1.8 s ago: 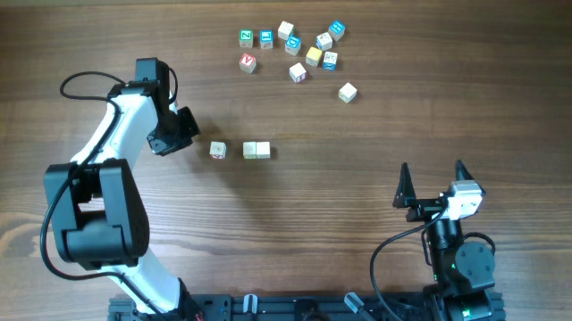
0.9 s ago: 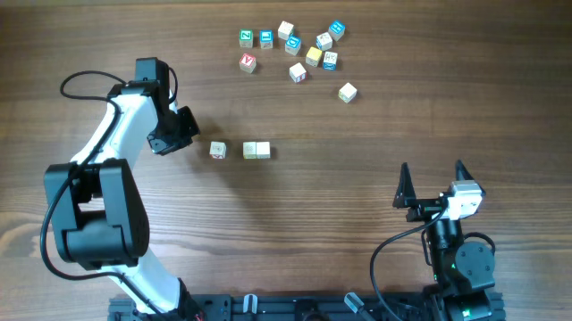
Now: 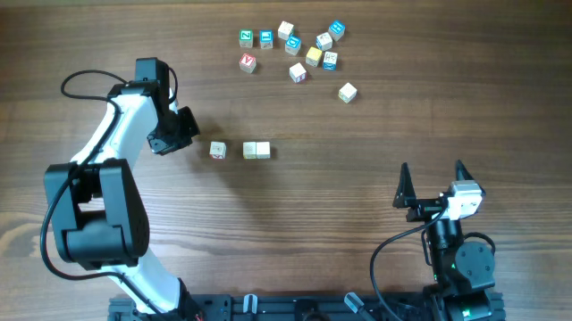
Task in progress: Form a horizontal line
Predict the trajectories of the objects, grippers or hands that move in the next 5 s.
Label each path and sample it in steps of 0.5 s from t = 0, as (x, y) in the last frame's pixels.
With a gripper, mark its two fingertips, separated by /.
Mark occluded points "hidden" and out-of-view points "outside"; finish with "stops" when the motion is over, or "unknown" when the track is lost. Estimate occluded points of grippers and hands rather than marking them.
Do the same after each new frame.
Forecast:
robot's left gripper: (188, 143)/(188, 143) (193, 145)/(193, 145) (193, 146)/(193, 146) (201, 147)/(201, 147) (207, 147)/(207, 147) (207, 146)/(207, 146) (200, 148)/(200, 148) stops

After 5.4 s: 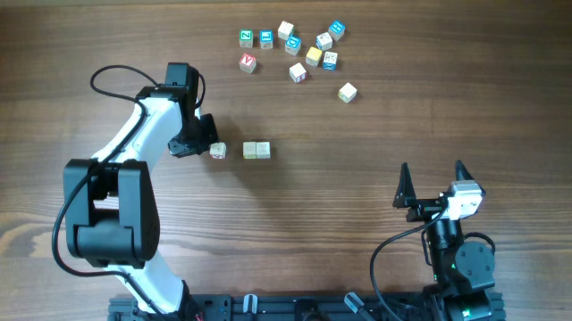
white block with red markings: (218, 151) (219, 151) (222, 151) (226, 151) (229, 152) (231, 152) (232, 152) stops
robot's left gripper: (204, 148)/(204, 148) (209, 146)/(209, 146) (208, 149)/(208, 149) (219, 151)/(219, 151) (220, 145)/(220, 145) (221, 147)/(221, 147) (221, 148)/(222, 148) (225, 149)/(225, 149) (228, 149)/(228, 149) (222, 147)/(222, 147) (132, 140)/(150, 127)

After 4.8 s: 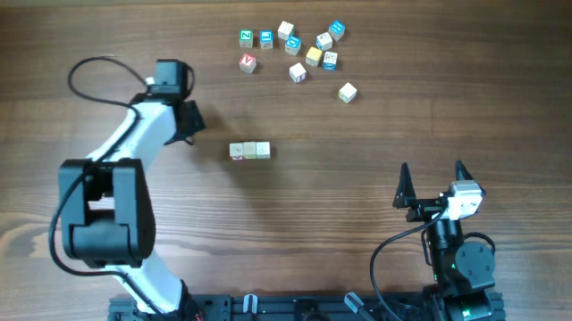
robot's left gripper: (183, 128)/(183, 128) (114, 152)/(144, 124) stops
robot's right gripper: (405, 164)/(455, 161) (405, 164)/(455, 161) (405, 164)/(455, 161) (405, 164)/(454, 161) (430, 122)/(490, 112) (397, 45)/(452, 47) (402, 64)/(403, 64) (366, 74)/(395, 72) (350, 76)/(377, 64) (331, 99)/(349, 89) (330, 97)/(349, 88)

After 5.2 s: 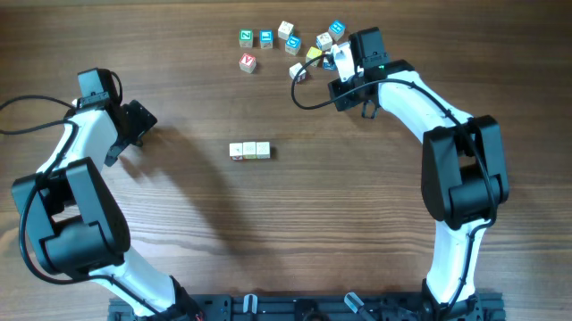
cream letter block: hidden hidden (342, 136) (321, 164) hidden hidden hidden (296, 142) (294, 145) stops
robot's right gripper: (332, 96)/(349, 88) (343, 102)/(352, 98) (343, 128)/(354, 128) (318, 159)/(330, 159) (301, 159)/(311, 159) (295, 139)/(305, 141) (286, 139)/(306, 142) (304, 115)/(315, 118) (291, 137)/(298, 139) (314, 141)/(317, 143) (313, 157)/(313, 157)

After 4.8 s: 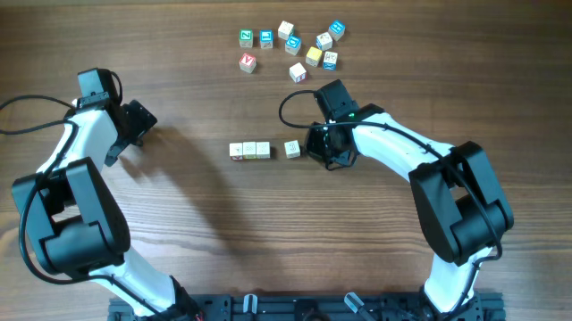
robot's right gripper: (313, 156)/(313, 156) (310, 160)/(310, 160) (308, 153)/(309, 153) (302, 152)/(302, 152) (304, 150)/(304, 150) (304, 145)/(304, 145) stops

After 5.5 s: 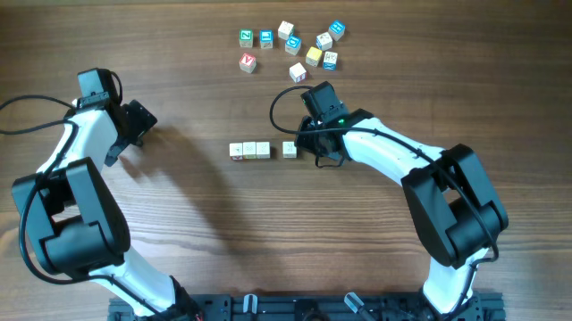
robot's right gripper: (307, 142)/(307, 142) (307, 142)/(307, 142) (305, 144)/(305, 144) (301, 145)/(301, 145) (303, 141)/(304, 141) (302, 141)/(303, 142) (305, 137)/(305, 137) (306, 137)/(306, 137) (304, 137)/(304, 138) (298, 143)/(298, 143) (293, 147)/(293, 147)

